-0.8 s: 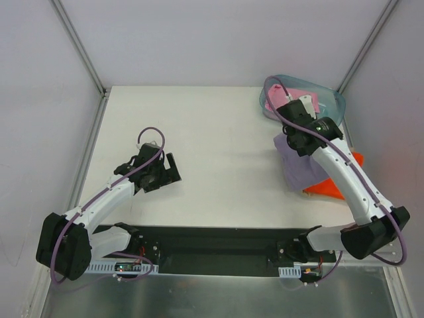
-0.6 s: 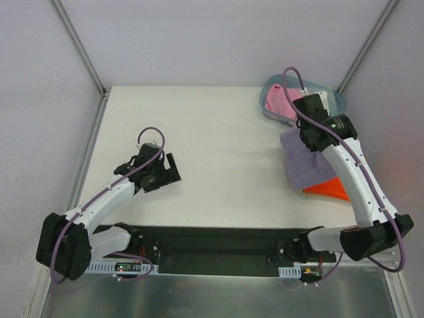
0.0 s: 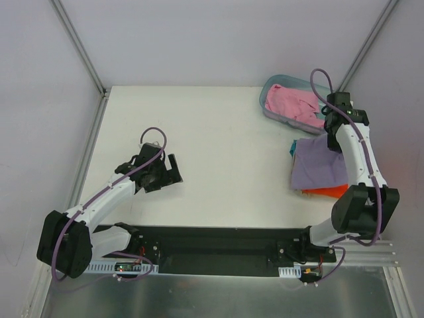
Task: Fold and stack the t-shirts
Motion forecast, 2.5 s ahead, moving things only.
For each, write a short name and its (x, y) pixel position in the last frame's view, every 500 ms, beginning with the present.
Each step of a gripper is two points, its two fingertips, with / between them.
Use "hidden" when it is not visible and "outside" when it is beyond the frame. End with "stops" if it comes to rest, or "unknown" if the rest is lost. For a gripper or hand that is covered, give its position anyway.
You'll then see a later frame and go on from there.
purple t-shirt: (321, 163) (327, 166) (330, 168) (332, 170) stops
robot's left gripper: (160, 186)/(181, 179) (162, 187)/(183, 180) (162, 187)/(183, 180) (162, 177)/(183, 170) (157, 175)/(178, 167) (156, 182)/(176, 172)
robot's right gripper: (345, 152)/(346, 152) (352, 160)/(353, 160) (339, 158)/(364, 163) (305, 145)/(329, 152) (261, 164)/(282, 163) (243, 167)/(261, 164)

